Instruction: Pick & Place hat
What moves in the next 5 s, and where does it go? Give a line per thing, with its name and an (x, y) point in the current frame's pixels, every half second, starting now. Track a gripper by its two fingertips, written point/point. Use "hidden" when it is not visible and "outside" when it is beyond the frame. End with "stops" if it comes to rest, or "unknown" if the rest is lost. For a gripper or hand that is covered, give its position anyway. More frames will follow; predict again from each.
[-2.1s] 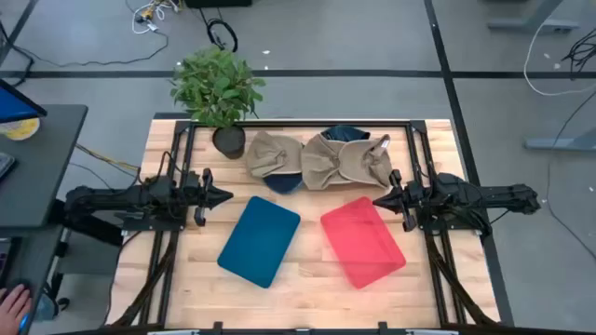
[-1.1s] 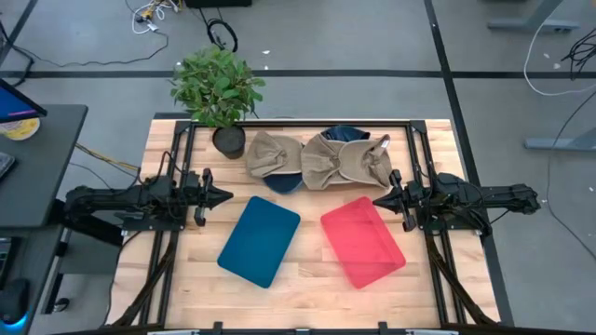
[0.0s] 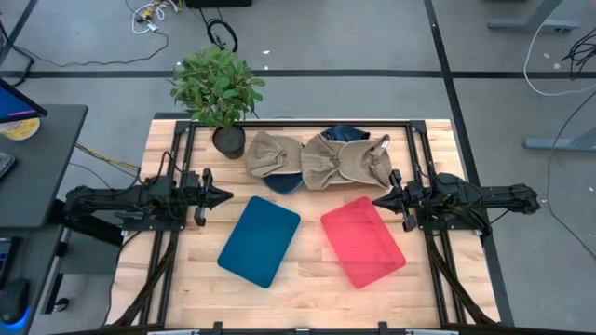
robot's left gripper: (234, 195)/(234, 196) (234, 195)/(234, 196) (234, 195)/(234, 196) (235, 196)/(235, 196) (231, 189)/(231, 189) (197, 154)/(197, 154) (196, 138)/(196, 138) (224, 125)/(224, 125) (250, 124)/(250, 124) (261, 133)/(261, 133) (262, 134)/(262, 134)
robot's right gripper: (373, 203)/(373, 203) (373, 203)/(373, 203) (373, 204)/(373, 203) (373, 203)/(373, 203) (377, 190)/(377, 190) (395, 156)/(395, 156) (396, 123)/(396, 123) (400, 104)/(400, 104) (396, 134)/(403, 129) (378, 131)/(393, 126) (366, 121)/(380, 118)

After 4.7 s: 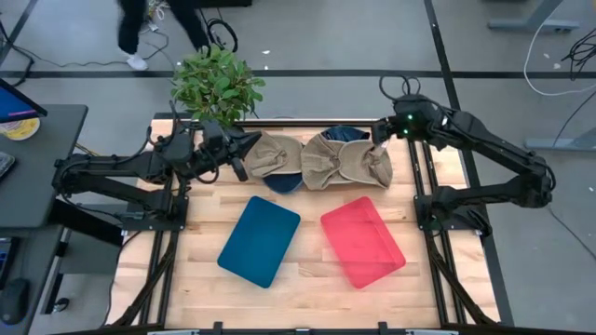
beige baseball cap: (365, 162) (365, 162) (365, 162) (365, 164) (364, 166) (365, 160) (368, 153) (365, 162) (361, 171) (349, 197) (341, 209)
robot's left gripper: (261, 133)/(262, 133) (262, 135)/(262, 135) (263, 137)/(263, 137) (263, 137)/(263, 137) (263, 137)/(263, 137) (263, 138)/(263, 138) (263, 138)/(263, 138) (262, 134)/(262, 134) (264, 135)/(265, 141) (290, 150)/(289, 168) (309, 179)/(302, 195)
robot's right gripper: (373, 122)/(388, 118) (369, 128)/(387, 127) (375, 132)/(396, 135) (366, 141)/(382, 151) (366, 142)/(375, 148) (369, 139)/(370, 139) (372, 122)/(373, 122) (369, 114)/(369, 114) (375, 142)/(375, 142) (354, 180)/(354, 180) (347, 188)/(347, 188)

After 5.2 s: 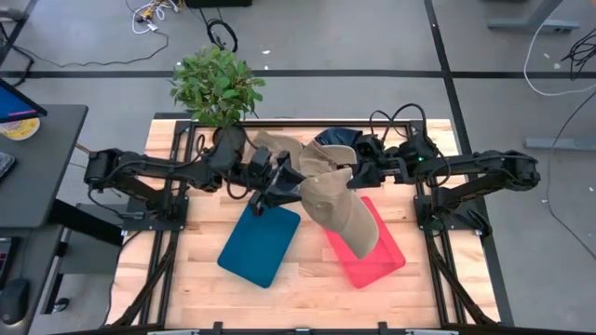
beige baseball cap: (340, 209) (336, 207) (330, 205) (326, 203) (305, 209) (269, 227) (258, 235) (256, 241) (253, 252) (260, 246) (264, 239)
robot's left gripper: (310, 183)/(302, 198) (309, 185)/(302, 196) (307, 187)/(304, 194) (304, 193)/(304, 193) (289, 204)/(289, 204) (265, 216)/(265, 216) (251, 230)/(251, 230) (241, 251)/(241, 251) (247, 253)/(247, 253) (265, 229)/(265, 230) (273, 216)/(273, 216)
robot's right gripper: (347, 186)/(346, 186) (342, 183)/(342, 183) (336, 182)/(336, 182) (337, 181)/(335, 181) (362, 180)/(342, 184) (360, 174)/(340, 177) (346, 179)/(332, 180) (342, 177)/(329, 178) (339, 176)/(327, 177) stops

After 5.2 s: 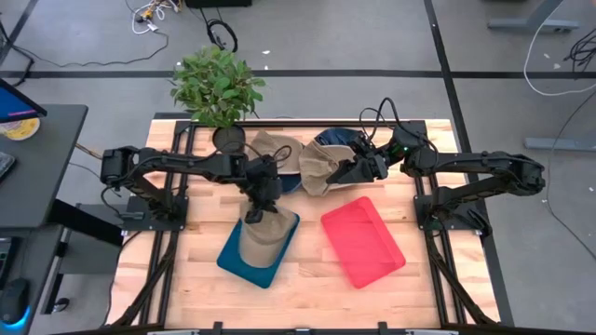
robot's left gripper: (277, 212)/(277, 212) (283, 216)/(283, 217) (289, 209)/(288, 213) (290, 206)/(289, 220) (289, 190)/(291, 206) (288, 183)/(290, 199) (291, 158)/(295, 174) (294, 170)/(295, 182) (294, 181)/(294, 191) stops
robot's right gripper: (338, 181)/(327, 181) (338, 180)/(326, 180) (338, 181)/(326, 180) (338, 181)/(326, 181) (336, 180)/(326, 181) (335, 179)/(325, 180) (329, 144)/(326, 150) (339, 122)/(335, 118) (338, 125)/(344, 112) (335, 146)/(340, 134) (337, 153)/(340, 142)

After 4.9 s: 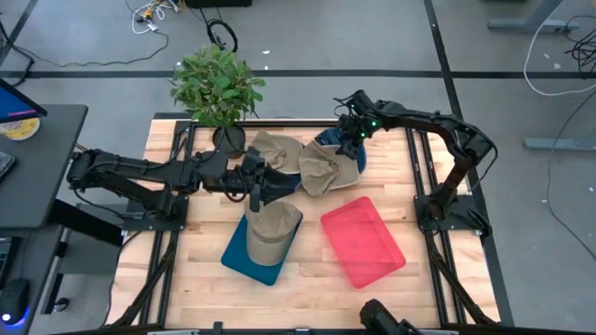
beige baseball cap: (328, 167) (328, 166) (326, 161) (328, 160) (339, 167) (327, 169) (316, 171) (303, 175) (288, 182) (273, 189) (268, 195)
robot's left gripper: (294, 179)/(295, 190) (294, 179)/(295, 190) (294, 178)/(295, 191) (294, 171)/(295, 189) (288, 157)/(291, 181) (287, 161)/(286, 183) (287, 159)/(287, 179) (287, 162)/(287, 177) (286, 171)/(286, 172) (285, 175)/(285, 176) (269, 172)/(269, 173)
robot's right gripper: (336, 154)/(340, 141) (339, 148)/(339, 148) (342, 144)/(342, 144) (353, 145)/(353, 145) (364, 152)/(364, 152) (358, 150)/(358, 150) (343, 158)/(343, 158) (331, 158)/(331, 158) (332, 159)/(331, 159) (338, 160)/(332, 162) (344, 155)/(335, 156)

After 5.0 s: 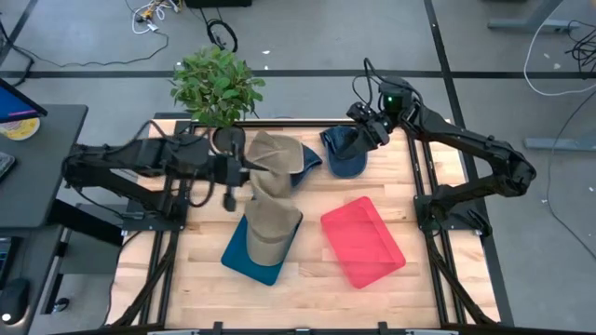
beige baseball cap: (268, 195) (246, 220) (265, 226) (267, 214) (259, 236) (256, 236) (259, 238) (262, 236) (266, 237) (270, 234) (273, 231)
robot's left gripper: (269, 172)/(269, 173) (248, 199)/(248, 200) (263, 213)/(263, 214) (264, 218)/(265, 218) (252, 245)/(252, 246) (238, 242)/(238, 243) (235, 240)/(235, 240) (239, 237)/(238, 237) (261, 229)/(260, 229) (273, 224)/(272, 224) (279, 212)/(277, 215)
robot's right gripper: (344, 155)/(335, 156) (342, 157)/(334, 155) (343, 161)/(336, 158) (347, 168)/(341, 165) (349, 171)/(342, 166) (344, 169)/(340, 162) (339, 171)/(339, 164) (335, 175)/(336, 169) (333, 179)/(334, 172) (334, 180)/(333, 172) (337, 184)/(337, 176)

